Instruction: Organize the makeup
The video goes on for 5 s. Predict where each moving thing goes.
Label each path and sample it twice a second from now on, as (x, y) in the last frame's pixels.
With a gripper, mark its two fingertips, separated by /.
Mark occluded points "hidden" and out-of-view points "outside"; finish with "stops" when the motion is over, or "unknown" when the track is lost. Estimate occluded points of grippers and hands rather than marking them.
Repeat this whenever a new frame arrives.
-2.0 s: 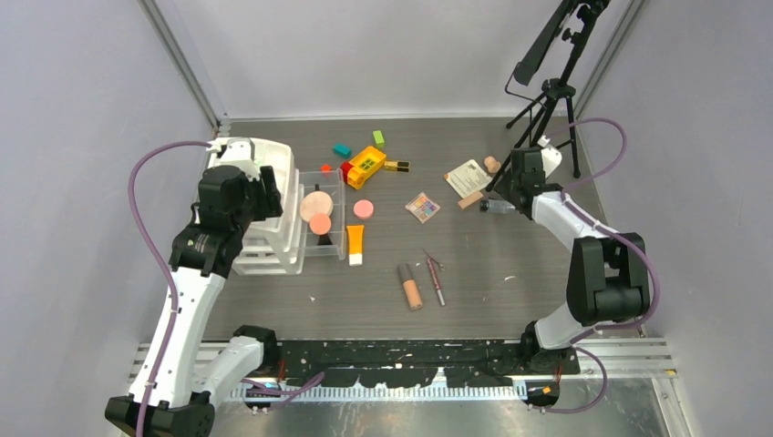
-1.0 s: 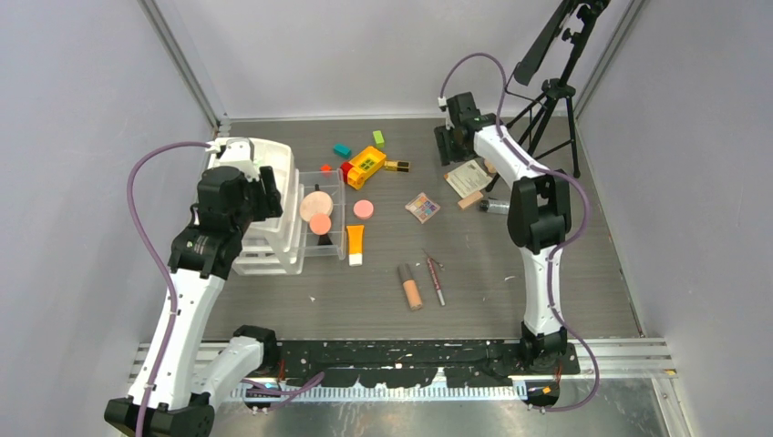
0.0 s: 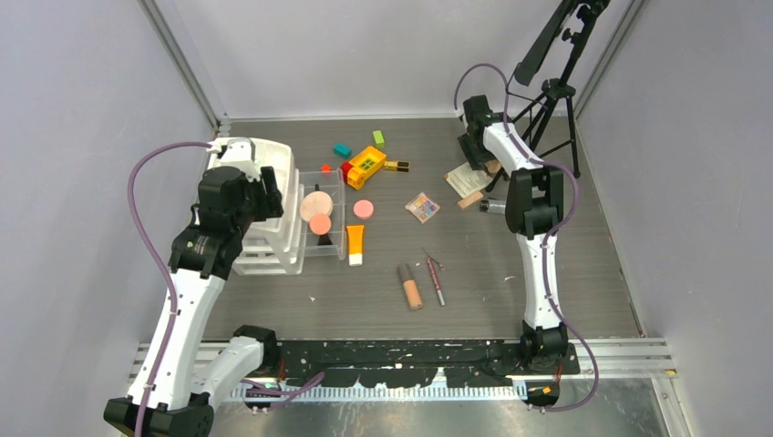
beige makeup sponge: (493, 164) (490, 165) (475, 161) hidden (336, 185) (326, 205) (309, 233) (304, 241) stops
robot's right gripper: (482, 168)/(502, 158) (487, 168)/(497, 163) (478, 164)/(487, 159) (407, 146)/(415, 141) (349, 171)/(355, 169) (315, 208)/(331, 202) (365, 190)/(387, 184) (478, 195)/(501, 204) (486, 193)/(503, 205) (480, 208)/(495, 220) (485, 204)/(502, 217)

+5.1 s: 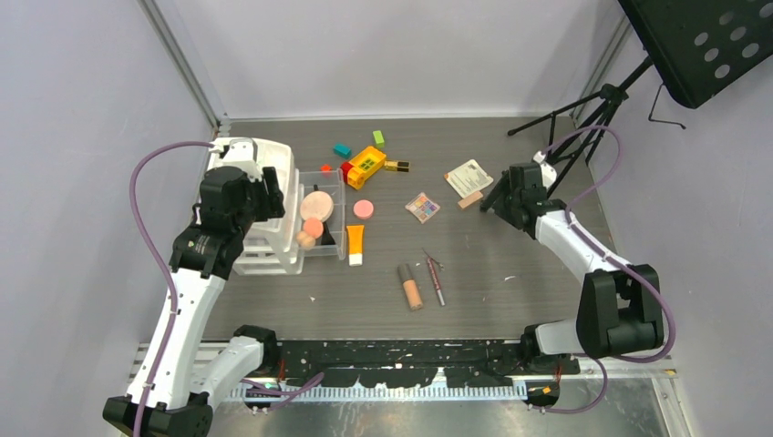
small clear bottle with black cap: hidden (498, 206) (485, 214) (471, 223) (459, 230) (454, 232) (449, 234) stops
robot's right gripper: (489, 201)/(507, 214) (516, 184)/(530, 194) (508, 200)/(517, 206) (496, 207)/(506, 214) (510, 185)/(528, 192) (509, 201)/(525, 214) (516, 203)/(523, 210) (512, 208)/(515, 211) (476, 220)/(479, 222) (483, 221)/(491, 226) (500, 209)/(504, 212)

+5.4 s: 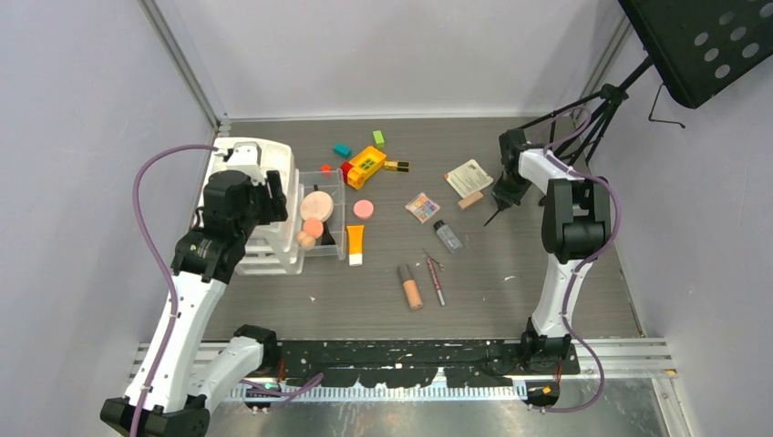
thin black makeup brush: (502, 206) (455, 197) (390, 195) (376, 199) (376, 199) (376, 199) (383, 200) (397, 200) (404, 200) stops
robot's right gripper: (504, 209)/(504, 209) (492, 199)/(492, 199) (365, 180)/(365, 180) (387, 173)/(397, 175) (380, 185)/(391, 185) (375, 198)/(386, 197) (382, 198)/(390, 197) (402, 201)/(402, 201) (397, 188)/(397, 188) (395, 177)/(409, 180) (394, 193)/(409, 197)

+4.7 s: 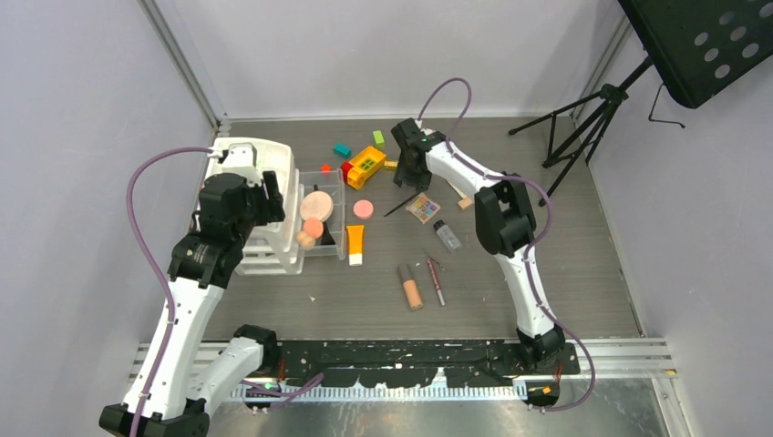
thin black makeup brush: (405, 200) (407, 202) (411, 206) (412, 207) (408, 208) (405, 211) (406, 211) (384, 198) (330, 203) (330, 213) (337, 218)
robot's right gripper: (401, 186)/(416, 190) (393, 194)/(408, 198) (405, 206)/(420, 209) (412, 206)/(417, 207) (406, 211)/(413, 210) (405, 213)/(409, 213) (408, 213)/(408, 213) (389, 196)/(389, 196) (324, 192)/(324, 192) (325, 203)/(330, 204) (333, 197)/(342, 198)

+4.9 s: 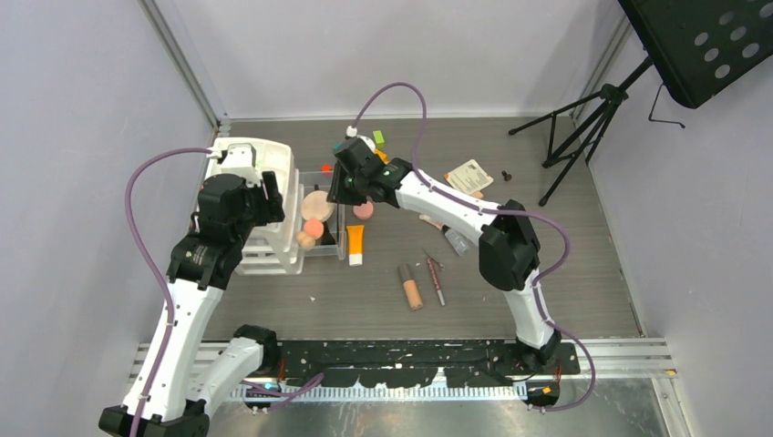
robot's right gripper: (329, 199)/(337, 200) (379, 167)/(394, 171) (362, 169)/(382, 181) (389, 142)/(407, 160) (447, 168)/(467, 181) (466, 235)/(486, 236) (452, 260)/(464, 259) (460, 247)/(474, 247) (473, 216)/(507, 218) (470, 216)/(504, 220) (457, 221)/(490, 225)

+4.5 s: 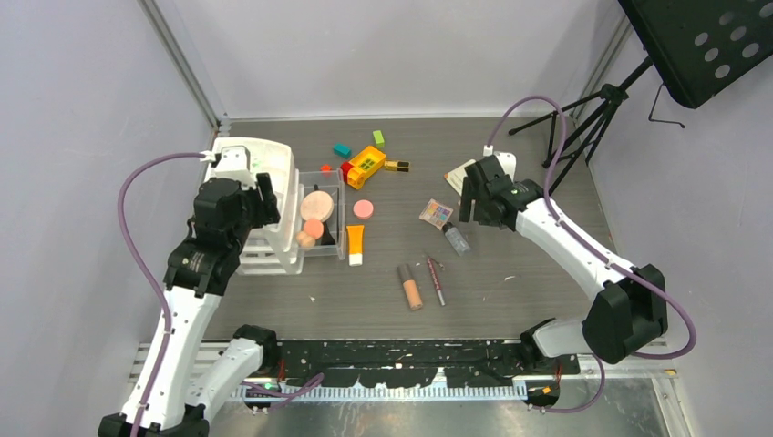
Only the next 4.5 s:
thin black makeup brush: (337, 220) (337, 220) (337, 220) (337, 220) (337, 220) (336, 226) (335, 229) (312, 229) hidden hidden
clear plastic drawer: (319, 215) (319, 215) (319, 215) (319, 215) (319, 215) (317, 223) (315, 226) (295, 226) (277, 226) (275, 226)
robot's left gripper: (247, 199)/(274, 197) (260, 187)/(285, 186) (265, 202)/(288, 202) (279, 205)/(294, 205) (284, 204)/(286, 204) (280, 211)/(282, 211) stops
robot's right gripper: (470, 216)/(505, 220) (457, 221)/(490, 225) (455, 224)/(487, 228) (454, 225)/(486, 229) (451, 224)/(482, 229) (401, 227)/(429, 231) (365, 232)/(391, 237) (321, 227)/(348, 229) (298, 234)/(325, 235) (304, 242)/(330, 243)

